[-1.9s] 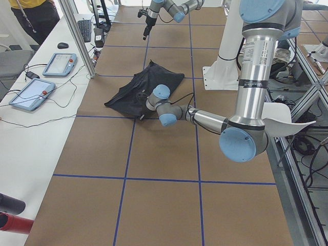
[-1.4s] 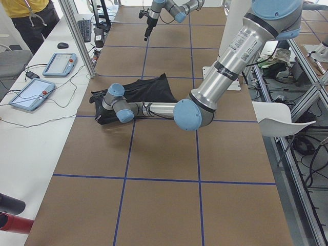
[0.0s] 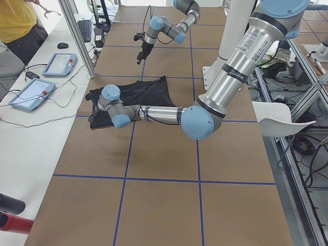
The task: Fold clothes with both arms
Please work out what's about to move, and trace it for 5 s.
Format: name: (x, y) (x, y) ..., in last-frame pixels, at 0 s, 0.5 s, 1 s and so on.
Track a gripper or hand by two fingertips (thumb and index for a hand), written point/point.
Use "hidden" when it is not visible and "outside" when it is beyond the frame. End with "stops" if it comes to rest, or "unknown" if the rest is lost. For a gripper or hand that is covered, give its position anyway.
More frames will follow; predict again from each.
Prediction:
black garment: (131, 101) (131, 101) (131, 101) (131, 101) (131, 101) (131, 101) (132, 100) (135, 99) (138, 97) (141, 95) (143, 93)
white reacher tool with green handle: (45, 10) (50, 36) (54, 62) (57, 81) stops
human hand on the left: (39, 3)/(38, 5) (42, 18)/(42, 21) (45, 32)/(45, 36) (47, 42)/(47, 47) (44, 40)/(43, 44) (41, 37)/(40, 41) (38, 34)/(36, 38) (32, 30)/(31, 34) (27, 26)/(26, 30) (24, 25)/(23, 28) (23, 25)/(23, 28)
human hand on the right: outside outside outside (42, 11)/(44, 15) outside outside outside outside (57, 7)/(59, 11) stops
robot's right gripper: (137, 68)/(143, 64) (138, 78)/(143, 74) (139, 81)/(144, 78) (139, 83)/(144, 80) (140, 83)/(144, 80) (141, 84)/(143, 81) (142, 83)/(143, 82) (142, 83)/(142, 83) (146, 80)/(146, 80) (158, 72)/(158, 72) (157, 70)/(158, 69)

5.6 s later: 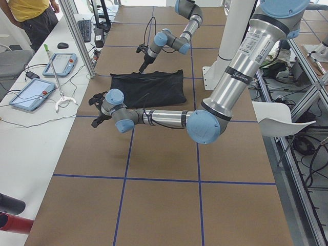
human hand on the left: (23, 25)/(23, 28) (13, 28)/(14, 31) (11, 31)/(12, 33) (10, 33)/(11, 36) (9, 35)/(10, 38) (10, 35)/(12, 38) (12, 35)/(13, 38) (10, 35)/(12, 38) stops
human hand on the right: (55, 9)/(57, 13) (52, 12)/(53, 16) (50, 14)/(52, 19) (49, 17)/(50, 21) stops
robot's right gripper: (140, 74)/(145, 68) (134, 77)/(138, 72) (134, 79)/(137, 75) (136, 81)/(138, 77) (136, 78)/(136, 78) (136, 73)/(136, 73) (141, 70)/(141, 70) (141, 72)/(142, 66) (152, 78)/(154, 69) (156, 78)/(157, 70) (156, 75)/(156, 72)

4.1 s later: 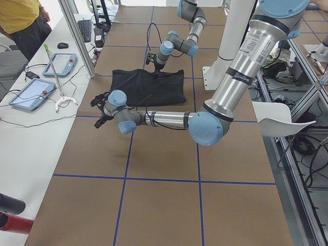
robot's left gripper: (98, 126)/(109, 117) (99, 127)/(109, 118) (99, 127)/(109, 118) (99, 127)/(109, 118) (99, 126)/(109, 117) (101, 120)/(110, 110) (122, 105)/(129, 94) (156, 96)/(159, 84) (177, 97)/(178, 85) (181, 99)/(180, 88) (181, 96)/(181, 91)
robot's right gripper: (154, 79)/(155, 70) (156, 77)/(157, 70) (156, 74)/(156, 72) (155, 72)/(155, 72) (158, 67)/(158, 67) (162, 64)/(162, 61) (163, 58)/(165, 51) (170, 53)/(173, 48) stops

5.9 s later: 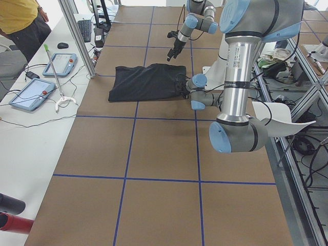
black garment: (149, 84) (149, 84) (149, 84) (149, 84) (149, 84) (149, 84) (149, 84) (149, 83) (152, 82) (161, 79) (166, 78)
human hand on the left: (8, 35)/(9, 38) (10, 37)/(11, 40) (13, 39)/(13, 42) (16, 40)/(15, 43) (21, 39)/(20, 43) (25, 38)/(23, 42) (26, 38)/(24, 42) (25, 38)/(23, 42) (23, 36)/(21, 40) (20, 29)/(18, 33) (21, 26)/(19, 30)
robot's left gripper: (181, 93)/(181, 92) (181, 92)/(181, 92) (181, 92)/(181, 92) (181, 92)/(181, 92) (181, 93)/(181, 92) (181, 93)/(181, 92) (181, 93)/(181, 92) (181, 93)/(181, 92) (181, 91)/(181, 90) (187, 79)/(187, 79) (195, 68)/(195, 67)
robot's right gripper: (168, 60)/(174, 58) (172, 67)/(178, 65) (175, 69)/(180, 66) (175, 72)/(179, 70) (175, 73)/(179, 71) (175, 74)/(179, 72) (174, 74)/(178, 72) (175, 74)/(176, 73) (174, 72)/(174, 72) (182, 63)/(182, 62) (198, 48)/(198, 48)

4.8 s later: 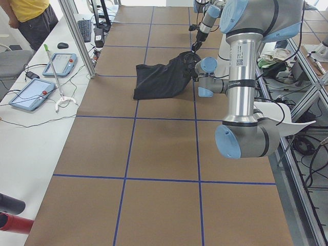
black garment: (166, 78) (166, 77) (166, 77) (166, 76) (163, 77) (159, 78) (156, 79) stops
human hand on the left: (18, 25)/(16, 29) (25, 27)/(23, 31) (31, 29)/(30, 32) (37, 30)/(36, 34) (39, 30)/(38, 36) (40, 31)/(40, 37) (42, 31)/(43, 38) (43, 29)/(44, 36) (39, 35)/(38, 41) (36, 38)/(35, 44) (35, 40)/(34, 45)
human hand on the right: outside outside outside (43, 21)/(45, 26) (45, 19)/(46, 24) (46, 17)/(48, 22) (48, 15)/(49, 20) (45, 10)/(46, 14) outside outside outside
robot's left gripper: (193, 71)/(193, 71) (193, 68)/(193, 67) (182, 70)/(182, 69) (168, 74)/(168, 73) (154, 81)/(154, 80) (149, 84)/(149, 84) (147, 85)/(147, 84) (143, 88)/(144, 79) (134, 92)/(139, 82) (130, 105)/(138, 97) (128, 130)/(138, 120)
robot's right gripper: (195, 53)/(195, 53) (194, 46)/(194, 46) (180, 50)/(180, 50) (166, 56)/(166, 56) (154, 62)/(155, 62) (151, 63)/(151, 63) (148, 63)/(149, 63) (143, 60)/(148, 57) (141, 51)/(146, 45) (150, 30)/(152, 24) (161, 11)/(160, 6)

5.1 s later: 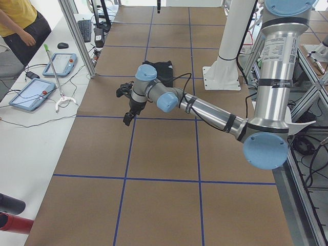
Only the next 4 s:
human hand on the left: (34, 40)/(33, 46) (42, 33)/(41, 38) (50, 25)/(49, 30) (44, 31)/(44, 35) (36, 39)/(36, 44) (41, 36)/(41, 41) (46, 32)/(47, 36) (52, 27)/(53, 32) (52, 29)/(54, 34)
robot's left gripper: (129, 133)/(138, 122) (137, 158)/(145, 143) (151, 169)/(157, 151) (152, 168)/(157, 151) (152, 169)/(158, 151) (153, 170)/(158, 152) (154, 172)/(158, 154) (153, 176)/(158, 159) (154, 178)/(158, 160)
robot's right gripper: (162, 9)/(161, 4) (174, 3)/outside stops

